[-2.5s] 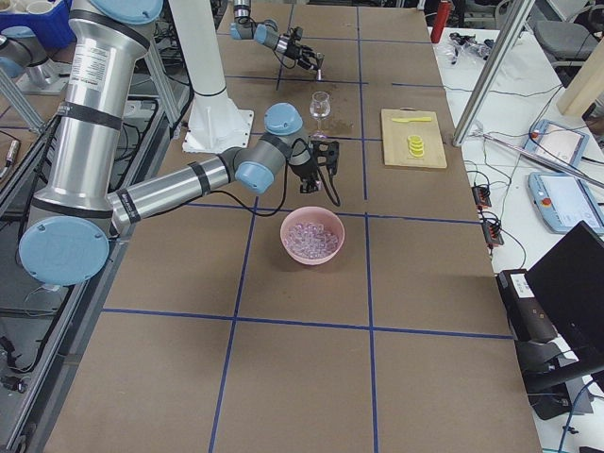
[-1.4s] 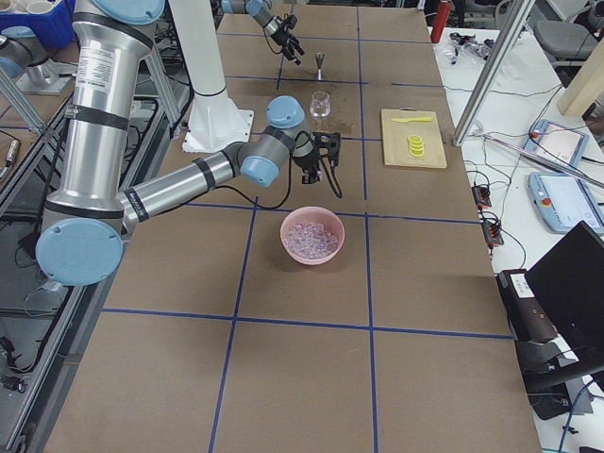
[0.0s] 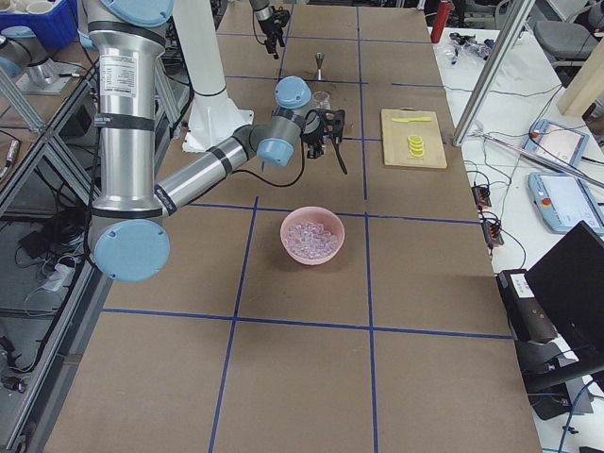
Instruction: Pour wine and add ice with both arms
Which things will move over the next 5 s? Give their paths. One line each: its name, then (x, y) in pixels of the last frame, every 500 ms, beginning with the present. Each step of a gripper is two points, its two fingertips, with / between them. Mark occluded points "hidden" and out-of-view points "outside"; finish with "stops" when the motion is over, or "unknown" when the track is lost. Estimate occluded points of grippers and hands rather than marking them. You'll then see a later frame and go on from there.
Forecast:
clear ice cube: (319, 151) (320, 128) (320, 111) (319, 104) (319, 98) (319, 93) (319, 92) (320, 92) (320, 99) (320, 108) (320, 110)
robot's left gripper: (279, 51)/(274, 62) (285, 46)/(278, 57) (297, 37)/(289, 47) (309, 26)/(299, 36) (321, 16)/(311, 26) (331, 6)/(320, 17) outside/(326, 11) outside/(328, 8) outside/(329, 6) outside/(330, 3) outside
robot's right gripper: (321, 144)/(320, 150) (325, 122)/(324, 128) (322, 109)/(322, 115) (317, 104)/(316, 110) (318, 93)/(318, 99) (320, 89)/(319, 95) (320, 88)/(320, 93) (321, 85)/(321, 91) (322, 79)/(321, 95) (323, 72)/(321, 93) (335, 71)/(331, 93)

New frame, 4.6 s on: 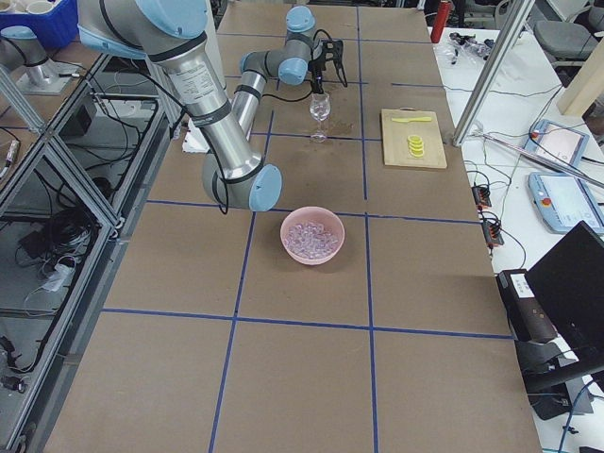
robot's left gripper: outside/(331, 3) outside outside outside outside outside outside outside outside/(330, 0) stops
robot's right gripper: (324, 71)/(321, 92) (340, 73)/(336, 95) (354, 91)/(352, 112) (363, 126)/(366, 147) (373, 177)/(382, 199) (378, 231)/(389, 259) (373, 264)/(382, 295) (358, 285)/(366, 317) (349, 296)/(355, 330) (343, 301)/(348, 336) (347, 298)/(350, 333)

